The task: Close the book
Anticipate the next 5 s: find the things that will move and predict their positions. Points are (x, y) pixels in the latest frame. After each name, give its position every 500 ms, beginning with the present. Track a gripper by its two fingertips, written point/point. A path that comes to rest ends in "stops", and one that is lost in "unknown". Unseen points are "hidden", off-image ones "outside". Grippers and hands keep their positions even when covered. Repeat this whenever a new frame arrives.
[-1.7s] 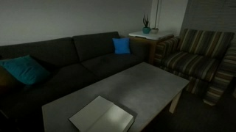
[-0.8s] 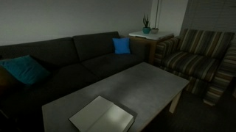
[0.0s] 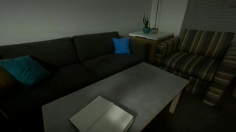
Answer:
black two-finger robot gripper: outside outside outside outside (49, 13)/(66, 12) (61, 41)/(76, 44) (68, 49)/(81, 51) (74, 72)/(84, 74) (77, 78)/(86, 81) (81, 83)/(89, 86) (85, 89)/(93, 92)

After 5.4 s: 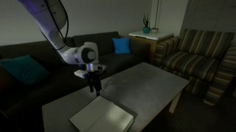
black and yellow hardcover book: (101, 118) (101, 118) (101, 118) (103, 119) (104, 119) (104, 120) (105, 122) (107, 123) stops
black two-finger robot gripper: (92, 92)/(98, 96) (94, 97)/(101, 102) (94, 98)/(101, 101) (96, 98)/(103, 98) (98, 98)/(105, 96) (102, 96)/(107, 94) (103, 96)/(107, 96) (104, 98)/(107, 101) (98, 102)/(104, 106) (93, 107)/(100, 111) (95, 100)/(103, 99)

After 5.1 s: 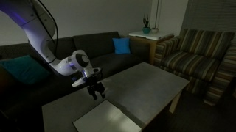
black and yellow hardcover book: (107, 123) (107, 123) (107, 123) (107, 123) (107, 123) (106, 122) (106, 121) (106, 121) (107, 121) (113, 125) (118, 129)
black two-finger robot gripper: (96, 99)/(104, 98) (96, 103)/(103, 104) (96, 107)/(103, 109) (96, 107)/(103, 110) (98, 106)/(105, 109) (99, 103)/(106, 105) (101, 100)/(108, 102) (102, 98)/(109, 98) (103, 98)/(110, 98) (101, 112)/(107, 116) (102, 123)/(106, 125)

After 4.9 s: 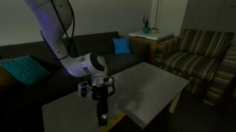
black and yellow hardcover book: (118, 129) (118, 129) (118, 129) (118, 129) (118, 129) (118, 129) (118, 129) (118, 129) (114, 128) (106, 125) (105, 125)
black two-finger robot gripper: (100, 124)/(104, 125) (107, 120)/(112, 124) (112, 119)/(120, 122) (117, 120)/(127, 124) (122, 127)/(133, 130) (128, 131)/(138, 131) (131, 131)/(140, 131) (130, 131)/(138, 131) (126, 130)/(132, 131) (115, 120)/(121, 131) (108, 116)/(116, 131)

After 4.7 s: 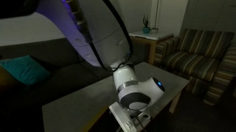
black and yellow hardcover book: (105, 125) (105, 125) (105, 125) (105, 125) (105, 125) (105, 125) (105, 125) (103, 124) (101, 124) (101, 123) (100, 122)
black two-finger robot gripper: (111, 117)/(117, 131) (106, 116)/(115, 131) (100, 113)/(112, 131) (100, 108)/(110, 130) (104, 107)/(112, 129) (109, 111)/(116, 129) (114, 115)/(119, 130) (114, 115)/(119, 130) (114, 114)/(119, 129) (111, 101)/(115, 119) (105, 95)/(109, 111)

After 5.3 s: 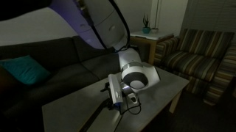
black and yellow hardcover book: (100, 121) (99, 121) (99, 122) (99, 121) (97, 120) (94, 118) (90, 116) (87, 115) (84, 116) (85, 119) (85, 120)
black two-finger robot gripper: (101, 91)/(105, 107) (99, 98)/(108, 114) (100, 104)/(109, 118) (96, 100)/(104, 117) (91, 95)/(98, 112) (87, 90)/(92, 106) (82, 87)/(87, 103) (77, 87)/(82, 103) (71, 89)/(77, 105) (70, 92)/(77, 107) (85, 96)/(97, 106)

